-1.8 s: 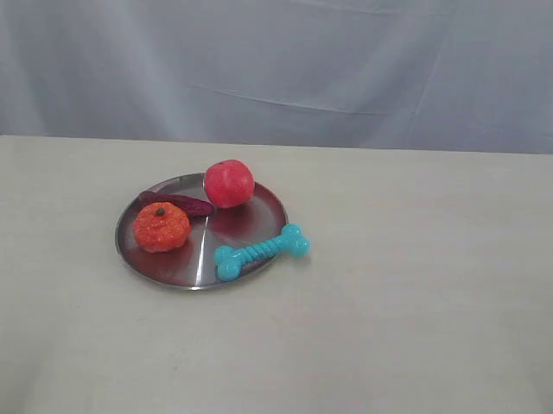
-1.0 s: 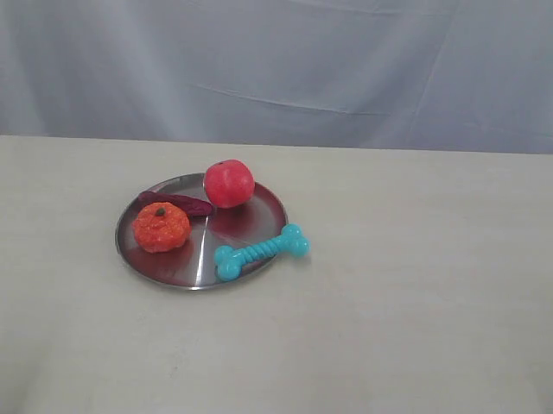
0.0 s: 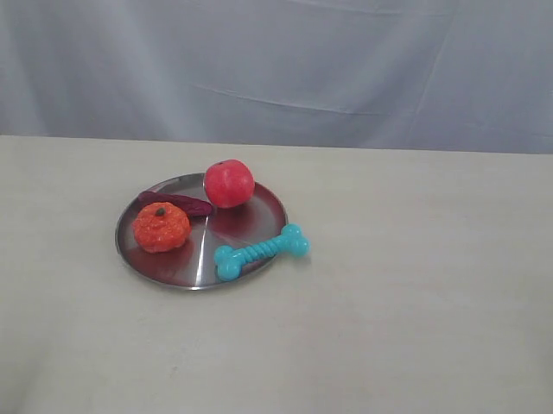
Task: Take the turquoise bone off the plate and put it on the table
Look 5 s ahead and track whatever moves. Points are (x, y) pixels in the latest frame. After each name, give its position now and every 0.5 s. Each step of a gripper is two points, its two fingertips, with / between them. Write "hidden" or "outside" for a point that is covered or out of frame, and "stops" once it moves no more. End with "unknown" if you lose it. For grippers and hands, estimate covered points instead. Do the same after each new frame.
robot's right gripper: outside outside (540, 178)/(540, 178) (388, 146)/(388, 146) (295, 181)/(295, 181) (276, 212)/(276, 212) (267, 229)/(267, 229) (265, 250)/(268, 216) (262, 264)/(263, 229) (250, 265)/(252, 231) (249, 270)/(252, 239)

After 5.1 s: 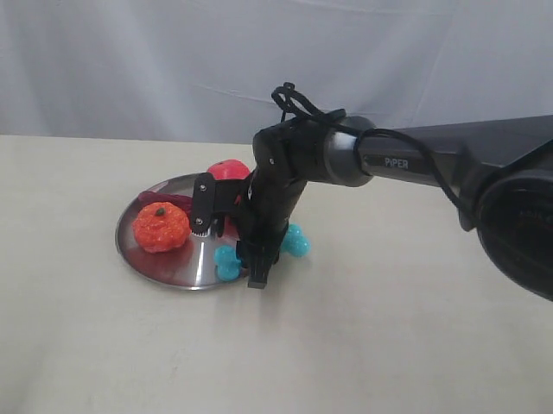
turquoise toy bone: (261, 251) (257, 248) (254, 224) (268, 181) (323, 168) (377, 154) (345, 219) (341, 236) stops
round metal plate: (201, 231) (211, 223) stops
orange toy pumpkin: (162, 227) (168, 213) stops
purple toy sweet potato: (175, 204) (189, 193) (194, 191) stops
red toy apple: (229, 184) (239, 180) hidden (254, 179) stops
robot's right gripper: (249, 270)/(252, 239) (246, 260)/(248, 242) (241, 238)/(244, 219) (242, 178)/(254, 160) (308, 161)/(329, 147) (355, 143)/(378, 138) (331, 207)/(351, 204) (329, 224)/(348, 222) (329, 225)/(348, 223) (324, 223)/(351, 221) (316, 211)/(357, 205)

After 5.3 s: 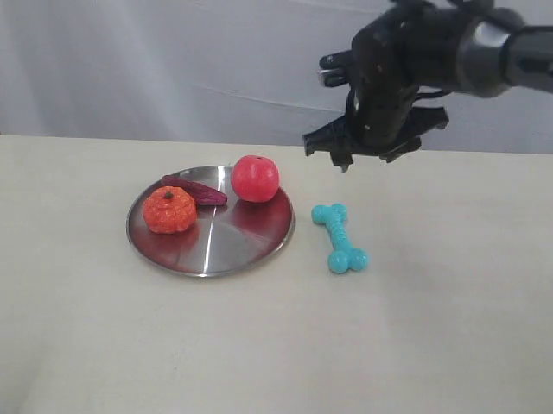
robot's right gripper: (341, 168)/(385, 159) (325, 115)/(376, 99) (486, 211)/(494, 209) outside outside outside outside outside outside stops

